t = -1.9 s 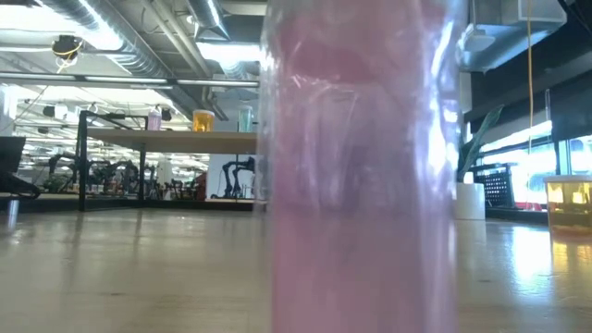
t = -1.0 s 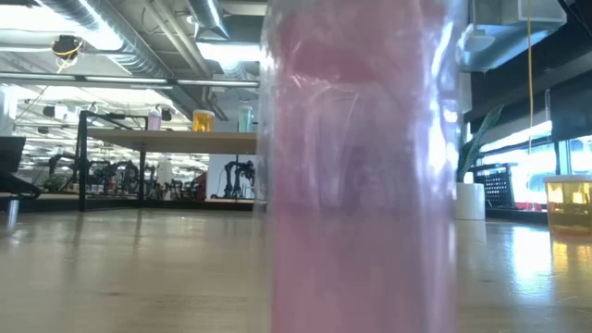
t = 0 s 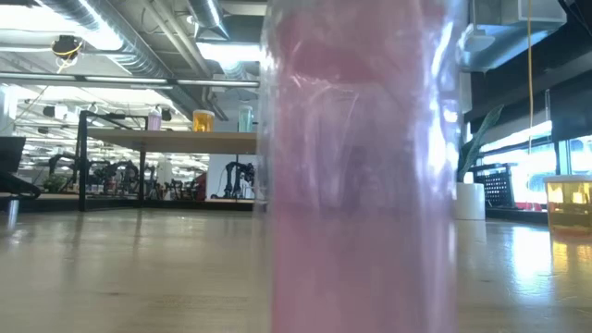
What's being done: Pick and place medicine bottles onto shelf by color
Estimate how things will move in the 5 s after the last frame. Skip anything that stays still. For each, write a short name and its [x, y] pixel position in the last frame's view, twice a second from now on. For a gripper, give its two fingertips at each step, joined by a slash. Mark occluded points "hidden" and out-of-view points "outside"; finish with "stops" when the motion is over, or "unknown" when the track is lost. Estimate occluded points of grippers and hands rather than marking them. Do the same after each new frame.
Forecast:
orange pill bottle: hidden hidden hidden hidden hidden hidden hidden [22, 50] [74, 53] [150, 55] [178, 81]
robot's left gripper: outside outside outside outside outside outside outside [29, 47]/[21, 26] [78, 57]/[75, 40] [155, 54]/[157, 44] [183, 81]/[184, 76]

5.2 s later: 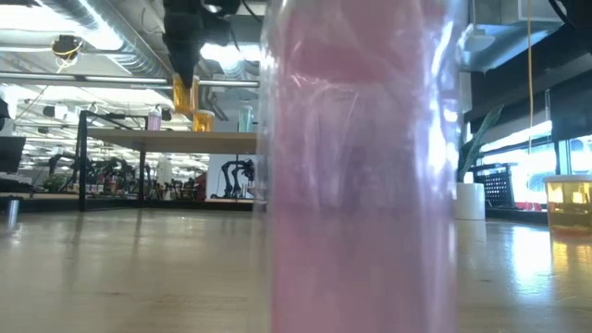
orange pill bottle: [185, 94] [192, 105] [193, 106] [196, 112] [197, 116] stops
robot's left gripper: [188, 92]/[189, 88] [194, 103]/[195, 100] [196, 104]/[196, 101] [197, 112]/[196, 110] [198, 114]/[197, 111] [198, 114]/[197, 111] [198, 114]/[197, 111] [202, 85]/[201, 81] [183, 78]/[181, 67] [189, 102]/[184, 96] [188, 104]/[184, 96]

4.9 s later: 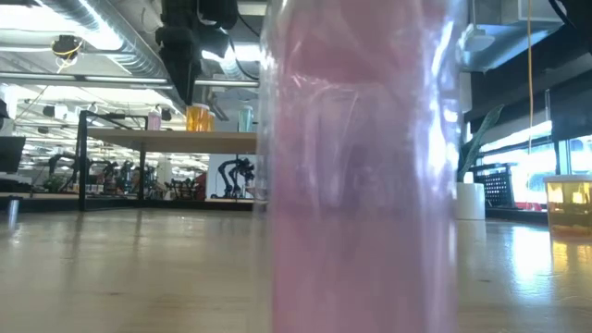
robot's left gripper: [188, 105]/[185, 98] [217, 95]/[210, 85] [237, 103]/[229, 92] [245, 110]/[239, 104] [244, 110]/[239, 107] [244, 113]/[240, 112] [241, 113]/[239, 114] [245, 99]/[242, 95] [226, 67]/[229, 56] [204, 51]/[207, 38] [190, 37]/[193, 21]

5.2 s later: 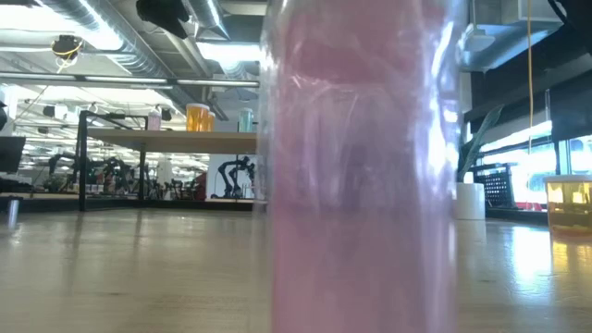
robot's left gripper: [185, 37]/[188, 21] [185, 37]/[188, 21] [185, 37]/[188, 21] [185, 37]/[188, 21] [185, 37]/[188, 21] [185, 37]/[188, 21] [185, 37]/[188, 21] [185, 37]/[188, 21] [180, 41]/[182, 24] [171, 45]/[174, 29] [172, 41]/[171, 22]
robot's right gripper: [304, 17]/[304, 17] [315, 36]/[317, 42] [299, 71]/[298, 79] [297, 97]/[298, 102] [294, 97]/[295, 102] [291, 107]/[292, 112] [292, 110]/[293, 113] [292, 107]/[293, 112] [300, 71]/[300, 79] [336, 43]/[337, 54] outside/[353, 7]

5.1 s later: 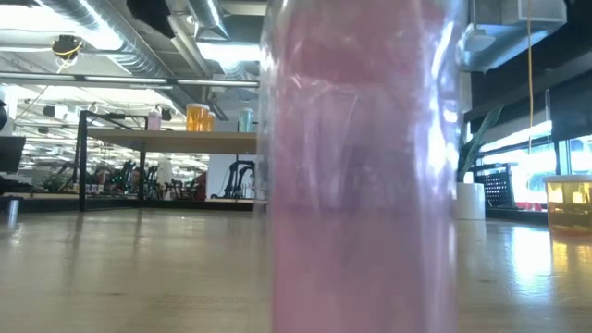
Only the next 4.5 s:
robot's left gripper: [173, 37]/[169, 17] outside outside outside outside [268, 10]/outside [361, 8]/outside [366, 27]/outside outside outside

